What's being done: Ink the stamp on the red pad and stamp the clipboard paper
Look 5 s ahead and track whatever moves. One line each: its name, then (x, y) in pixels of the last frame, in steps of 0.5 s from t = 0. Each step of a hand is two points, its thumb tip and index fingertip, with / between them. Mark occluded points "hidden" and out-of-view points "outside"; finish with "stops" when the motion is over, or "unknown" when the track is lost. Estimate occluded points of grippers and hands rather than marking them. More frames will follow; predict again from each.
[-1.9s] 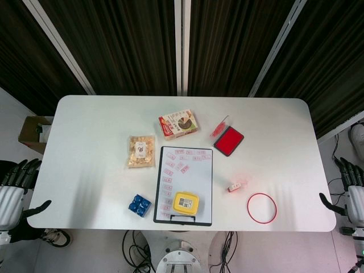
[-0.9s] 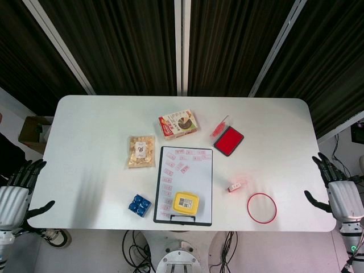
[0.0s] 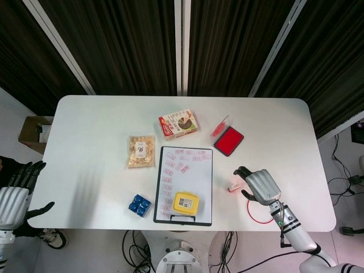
small white and red stamp: (234, 187) (234, 187) (234, 187) (234, 187) (234, 187) (237, 175) (242, 147) (240, 139) (233, 139) stops
right robot hand: (242, 191)/(234, 173) (236, 192)/(229, 177) (234, 191)/(229, 180) (234, 191)/(230, 183) (234, 189)/(231, 184) (237, 178)/(237, 172) (242, 150)/(242, 143) (239, 141)/(239, 134) (232, 141)/(232, 134) (231, 142)/(231, 135) (230, 143)/(230, 135)
human hand: outside outside outside outside outside outside outside (7, 127)/(12, 128) (23, 131)/(28, 131) (11, 153)/(15, 154) (11, 146)/(16, 147)

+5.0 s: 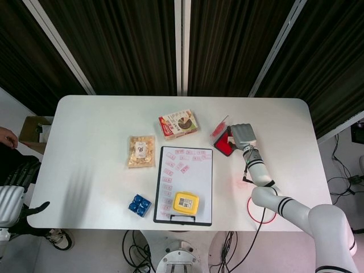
small white and red stamp: (232, 140) (233, 141) (229, 142) (213, 154) (198, 164) (192, 168) (190, 170) (189, 171) (189, 171) (189, 170) (191, 168)
right robot hand: (230, 143)/(230, 135) (231, 144)/(231, 136) (227, 145)/(226, 137) (211, 157)/(209, 150) (197, 167)/(193, 161) (192, 172)/(188, 166) (190, 173)/(185, 168) (189, 174)/(185, 169) (189, 174)/(184, 169) (189, 174)/(184, 169) (191, 172)/(187, 167)
human hand: (11, 146)/(16, 147) (12, 127)/(16, 127) (11, 156)/(16, 157) (9, 156)/(14, 157) (13, 137)/(18, 139) (16, 143)/(21, 143) (13, 154)/(17, 155) (12, 139)/(17, 140) (19, 145)/(23, 144) (9, 166)/(17, 163) (11, 143)/(15, 145)

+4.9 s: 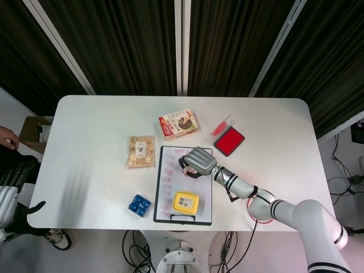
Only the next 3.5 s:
small white and red stamp: (188, 169) (206, 166) (244, 180) stops
left robot hand: (45, 202)/(35, 162) (48, 202)/(39, 163) stops
right robot hand: (188, 173)/(183, 168) (206, 169)/(203, 164) (243, 184)/(241, 177) (242, 184)/(240, 179) (241, 186)/(239, 180) (243, 186)/(236, 175) (254, 186)/(245, 167) (288, 186)/(286, 156)
human hand: (13, 148)/(17, 149) (4, 126)/(8, 127) (15, 162)/(21, 162) (7, 172)/(15, 169) (6, 137)/(11, 138) (8, 149)/(13, 150) (10, 159)/(15, 159) (10, 158)/(15, 159)

